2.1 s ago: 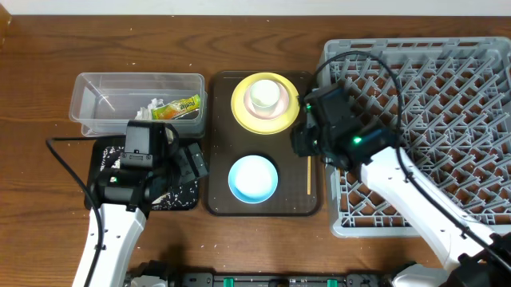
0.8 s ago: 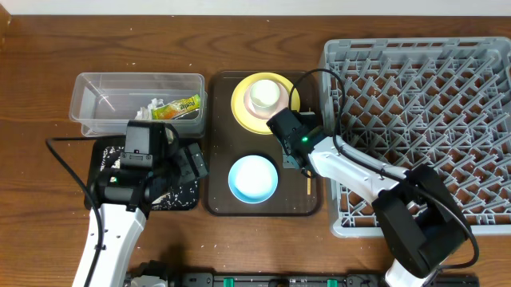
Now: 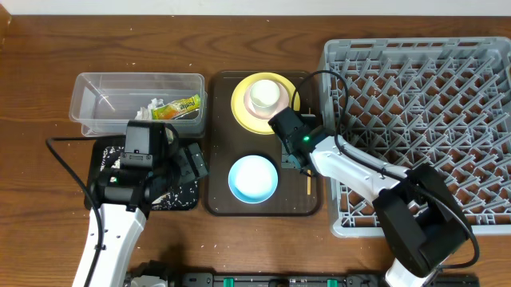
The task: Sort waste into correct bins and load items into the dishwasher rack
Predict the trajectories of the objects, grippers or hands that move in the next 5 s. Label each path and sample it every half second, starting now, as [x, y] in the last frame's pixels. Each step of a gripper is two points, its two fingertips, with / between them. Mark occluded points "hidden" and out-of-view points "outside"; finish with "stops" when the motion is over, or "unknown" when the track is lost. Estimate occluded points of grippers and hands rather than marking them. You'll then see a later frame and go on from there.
wooden chopstick: [309, 151] [308, 151] [307, 151] [305, 151] [305, 151] [304, 151] [302, 124] [339, 122] [350, 127] [343, 138] [343, 140]
robot's right gripper: [290, 156]/[310, 157] [288, 159]/[308, 160] [290, 158]/[305, 158] [301, 153]/[309, 154] [304, 154]/[307, 155] [303, 153]/[303, 153] [302, 127]/[302, 127] [344, 124]/[344, 124] [353, 128]/[353, 128] [343, 133]/[352, 132] [335, 130]/[349, 129]

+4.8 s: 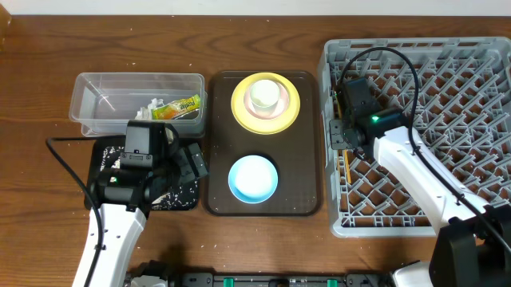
robot's left gripper: [170, 173]/[205, 159] [170, 173]/[205, 159] [170, 173]/[205, 159] [170, 173]/[205, 159] [170, 173]/[205, 159] [170, 173]/[205, 159] [170, 173]/[205, 159] [170, 173]/[205, 159] [170, 173]/[205, 159] [150, 168]/[187, 153] [120, 164]/[159, 146]
robot's right gripper: [340, 133]/[353, 132] [329, 133]/[342, 132] [332, 140]/[342, 140] [332, 145]/[337, 145] [329, 147]/[334, 147] [330, 144]/[331, 144] [327, 144]/[330, 144] [315, 138]/[327, 137] [274, 156]/[286, 151] [246, 177]/[257, 170] [225, 199]/[235, 189]

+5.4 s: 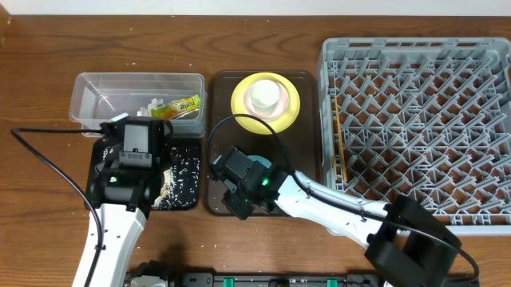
light blue bowl: [253, 179] [253, 179] [254, 178] [256, 178] [263, 170] [296, 101] [327, 76] [332, 73] [337, 70] [341, 73] [353, 74]
robot's right gripper: [231, 201]/[236, 196] [234, 203]/[239, 198] [240, 201]/[243, 198] [243, 201]/[245, 198] [247, 194]/[247, 194] [274, 113]/[274, 113] [358, 66]/[358, 66] [361, 70]/[361, 70] [345, 75]/[345, 75] [352, 78]/[352, 78] [371, 79]/[371, 79]

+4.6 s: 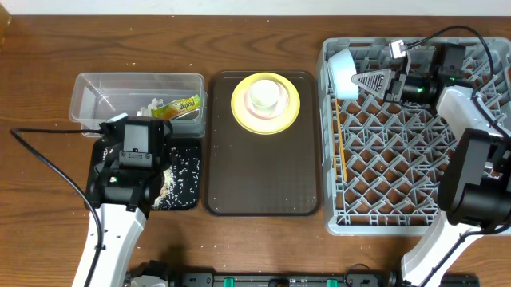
light blue bowl: [343, 74] [356, 73] [355, 43] [354, 25] [352, 27] [346, 26] [347, 25] hidden hidden hidden hidden
robot's right gripper: [353, 78]/[353, 78] [374, 80]/[374, 80] [385, 96]/[385, 96] [397, 92]/[400, 93] [399, 38]/[421, 36] outside [338, 12]/[361, 3] [326, 24]/[348, 15] [325, 22]/[346, 13] [324, 19]/[344, 10] [345, 17]/[363, 15]

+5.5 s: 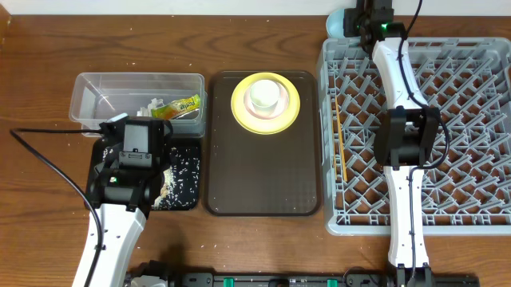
light blue bowl: [345, 25] [345, 25] [345, 25] [345, 26] [344, 25] [343, 22] [345, 15] [349, 7] [357, 37] [357, 80] [355, 92]
robot's right gripper: [349, 16]/[364, 15] [352, 16]/[370, 14] [362, 20]/[379, 19] [365, 20]/[377, 19] [370, 18]/[370, 18] [367, 9]/[367, 9] [368, 4]/[368, 4] outside [384, 24]/[384, 24] [382, 63]/[382, 63] [375, 83]/[381, 83]

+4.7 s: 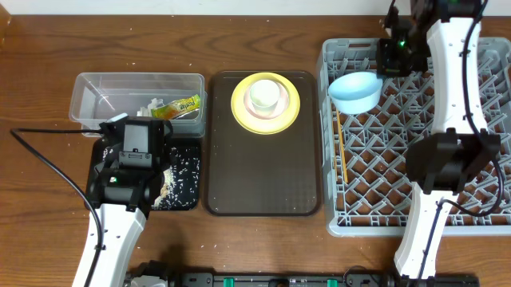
light blue bowl: [355, 92] [354, 91] [354, 91] [354, 91] [354, 92] [354, 92] [360, 90] [358, 108] [361, 107] stops
robot's right gripper: [378, 76]/[378, 76] [372, 85]/[385, 86] [347, 77]/[365, 75] [321, 98]/[338, 92] [330, 106]/[334, 105] [329, 98]/[329, 98] [338, 92]/[338, 92] [333, 111]/[333, 111] [328, 117]/[341, 114] [334, 115]/[341, 113] [340, 109]/[340, 109]

